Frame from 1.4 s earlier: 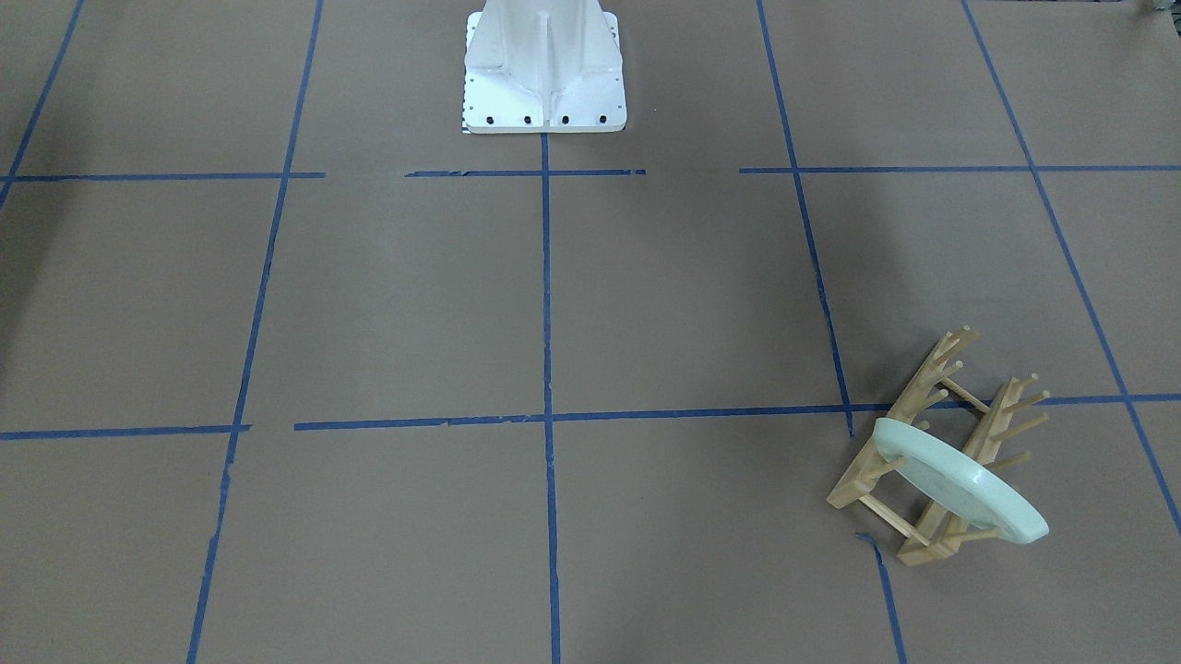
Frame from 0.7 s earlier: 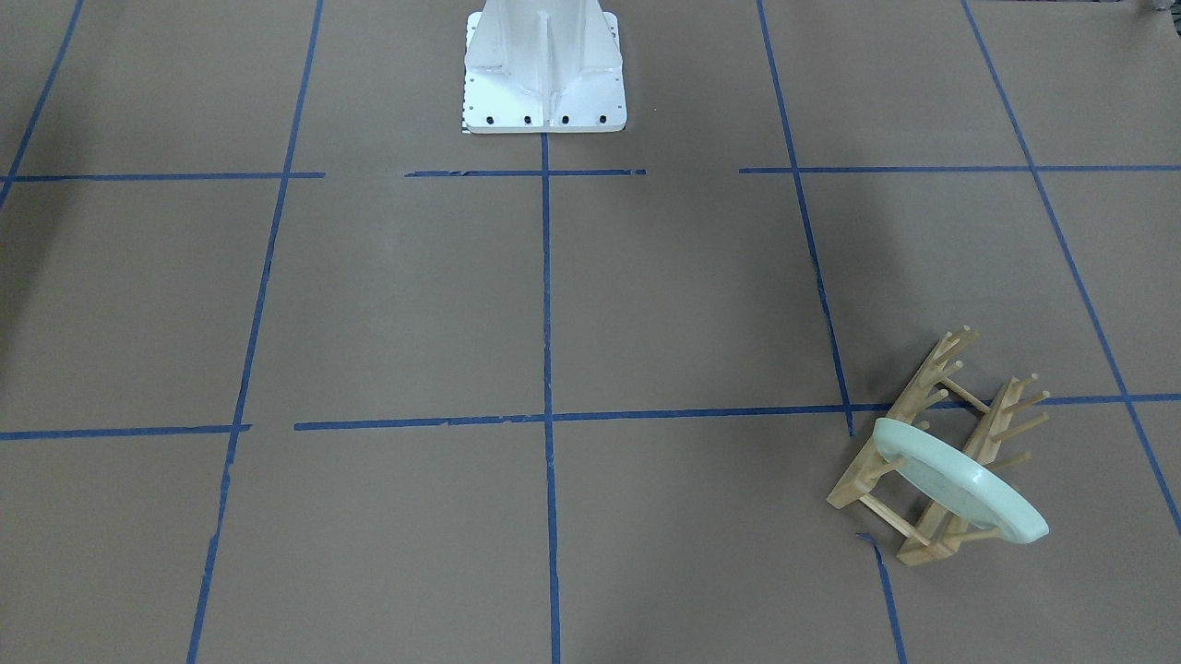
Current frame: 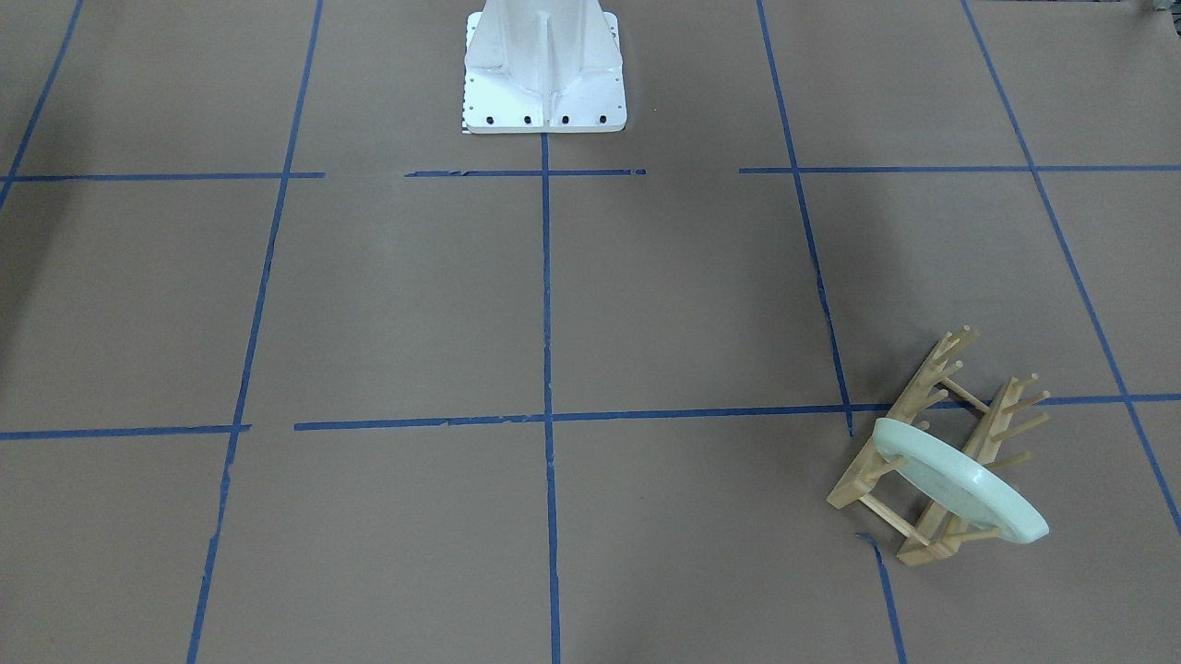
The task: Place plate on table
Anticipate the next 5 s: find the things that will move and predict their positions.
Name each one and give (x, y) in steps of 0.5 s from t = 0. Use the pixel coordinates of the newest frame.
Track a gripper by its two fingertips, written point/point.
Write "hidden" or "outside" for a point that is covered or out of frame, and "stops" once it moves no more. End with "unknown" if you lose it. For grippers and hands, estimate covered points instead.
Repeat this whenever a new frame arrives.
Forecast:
robot's left gripper: outside outside/(1146, 333) (1086, 380)/(1040, 396) (1031, 427)/(1007, 446) (1036, 450)/(1024, 473) (1033, 462)/(1030, 485) (1023, 468)/(1023, 492) (998, 469)/(995, 489) (991, 481)/(989, 488) (985, 481)/(984, 484) (979, 469)/(979, 470)

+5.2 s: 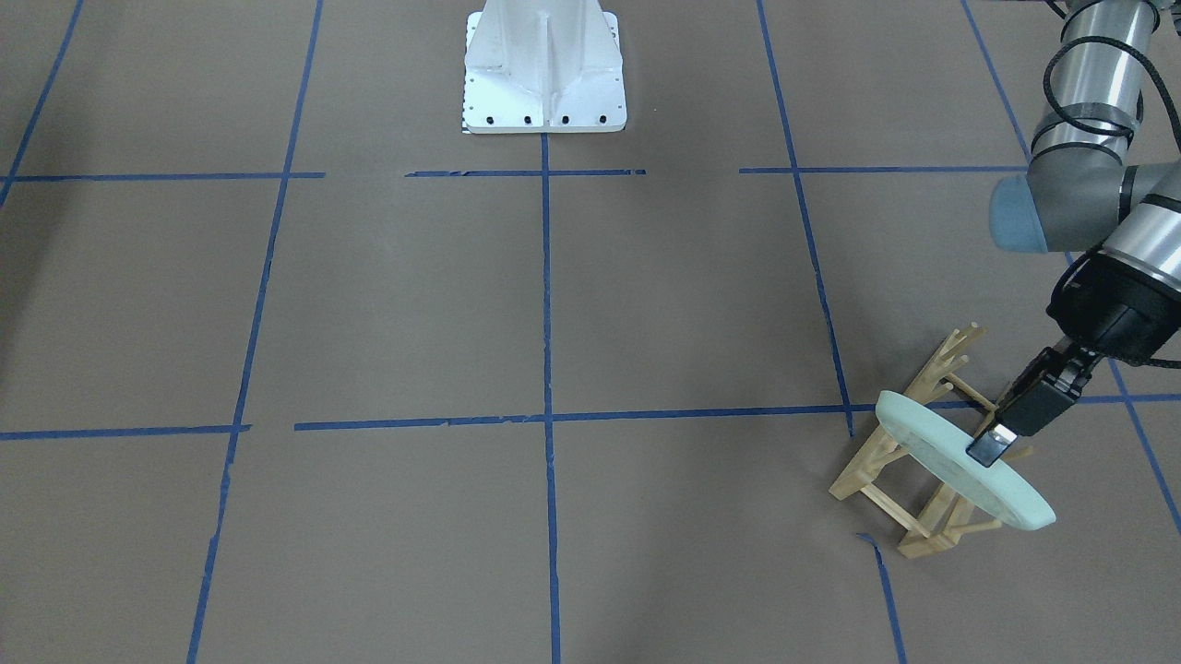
pale green plate: (965, 459) (918, 432) (871, 404) (820, 370) (766, 329) (714, 291) (705, 279) stops
robot's left gripper: (977, 461)/(977, 461) (968, 436)/(968, 437) (925, 405)/(925, 406) (780, 392)/(780, 393) (717, 342)/(716, 343) (667, 330)/(666, 331) (659, 319)/(658, 321) (665, 302)/(638, 325) (794, 363)/(721, 392) outside/(1093, 391) outside

